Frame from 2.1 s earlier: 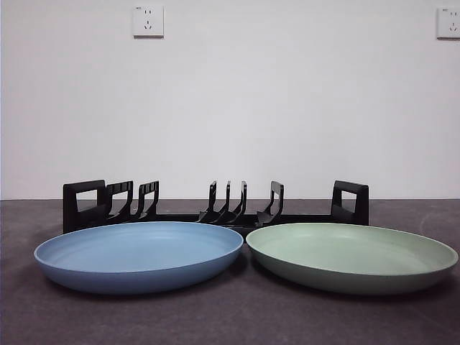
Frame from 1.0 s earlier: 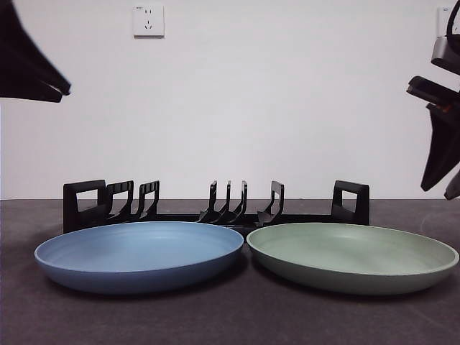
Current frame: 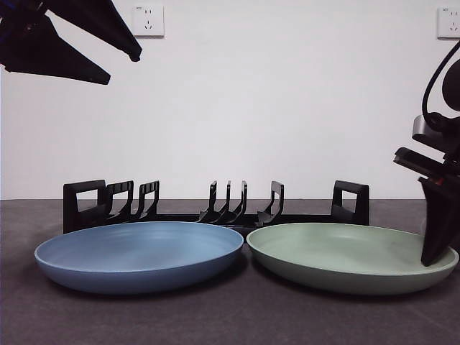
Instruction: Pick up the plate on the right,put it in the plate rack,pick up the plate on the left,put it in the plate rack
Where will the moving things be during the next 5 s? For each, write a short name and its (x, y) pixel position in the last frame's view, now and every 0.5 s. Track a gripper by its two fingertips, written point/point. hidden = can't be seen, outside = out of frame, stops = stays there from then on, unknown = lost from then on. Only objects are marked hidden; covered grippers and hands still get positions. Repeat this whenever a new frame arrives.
green plate: (352, 257) (359, 239) (347, 200) (314, 154) (292, 134) (289, 146) (252, 141) (217, 79) (166, 55) (136, 92) (134, 140)
left gripper: (137, 58)/(108, 80) (156, 58)/(131, 79) (184, 81)/(171, 79) (210, 123)/(212, 85) (218, 195)/(224, 124) (226, 179)/(226, 144) (225, 171)/(222, 143) (221, 80)/(213, 64) (175, 25)/(164, 19) (137, 49)/(126, 47) (139, 99)/(128, 97)
right gripper: (425, 263)/(451, 267) (433, 226)/(445, 232) (423, 186)/(434, 191) (391, 148)/(404, 153) (367, 123)/(382, 131) (367, 119)/(381, 131) (348, 76)/(365, 104) outside outside outside outside

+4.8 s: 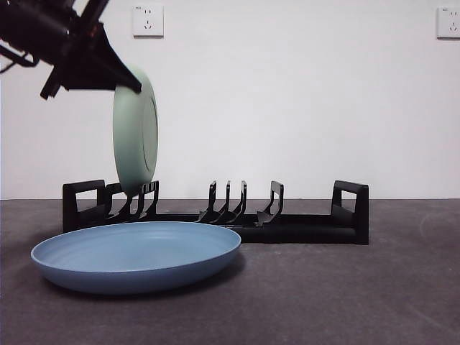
green plate: (135, 132) (132, 154) (135, 161) stops
blue plate: (137, 257) (137, 257) (137, 257) (137, 257) (137, 257) (139, 252) (151, 184) (196, 146) (213, 131) (257, 138) (302, 96)
left gripper: (139, 89)/(128, 88) (139, 117)/(128, 114) (140, 116)/(121, 129) outside outside outside outside (185, 100)/(207, 70) (217, 167)/(225, 124) (256, 154)/(255, 121) (326, 71)/(314, 60)
right gripper: outside (388, 0)/(412, 4) (370, 5)/(396, 21) (301, 83)/(327, 104) (250, 183)/(278, 202) (231, 247)/(252, 258) (253, 202)/(261, 205) (294, 158)/(303, 163) (312, 124)/(324, 131) (319, 63)/(356, 96) outside

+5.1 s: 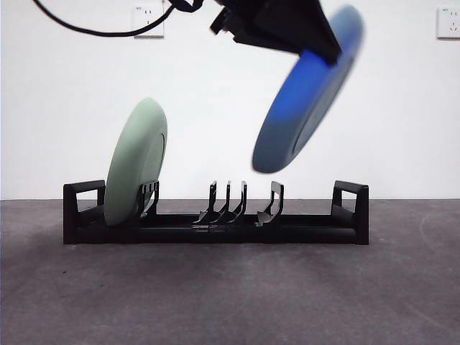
blue plate: (308, 90) (265, 51) (264, 94) (264, 142) (268, 161) (274, 165) stops
left gripper: (335, 60)/(322, 52) (272, 1)/(259, 1) (271, 47)/(260, 50) (275, 98)/(263, 100) (281, 121)/(270, 125) (285, 81)/(269, 93) outside outside (30, 53)/(22, 50) (21, 50)/(12, 47) outside
right gripper: outside outside outside outside outside outside outside outside (451, 51)/(458, 53) (452, 66)/(459, 68) (453, 66)/(459, 69)

